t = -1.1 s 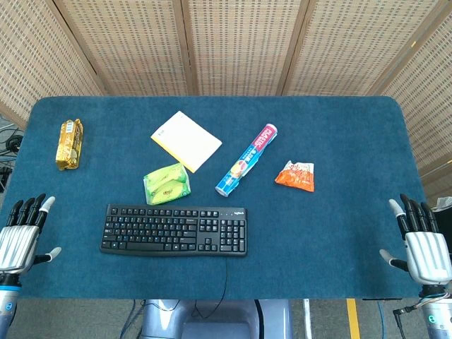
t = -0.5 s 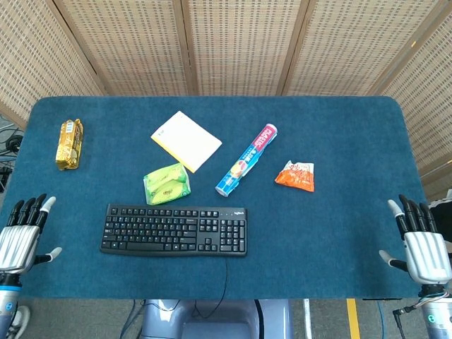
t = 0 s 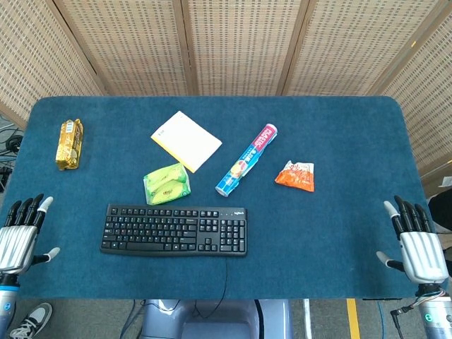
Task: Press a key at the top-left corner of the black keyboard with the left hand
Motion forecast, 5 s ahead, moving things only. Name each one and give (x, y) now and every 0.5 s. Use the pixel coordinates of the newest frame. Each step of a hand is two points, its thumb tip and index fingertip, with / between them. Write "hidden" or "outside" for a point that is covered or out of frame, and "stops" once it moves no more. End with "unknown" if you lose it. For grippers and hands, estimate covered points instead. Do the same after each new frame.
left hand: (59, 249)/(52, 198) (60, 242)/(54, 195) (68, 232)/(71, 194) (87, 232)/(100, 202) (106, 232)/(120, 207) (122, 233)/(134, 211) (127, 233)/(139, 211) (130, 232)/(141, 211) (131, 232)/(142, 211) (132, 228)/(143, 206) (128, 228)/(138, 194)

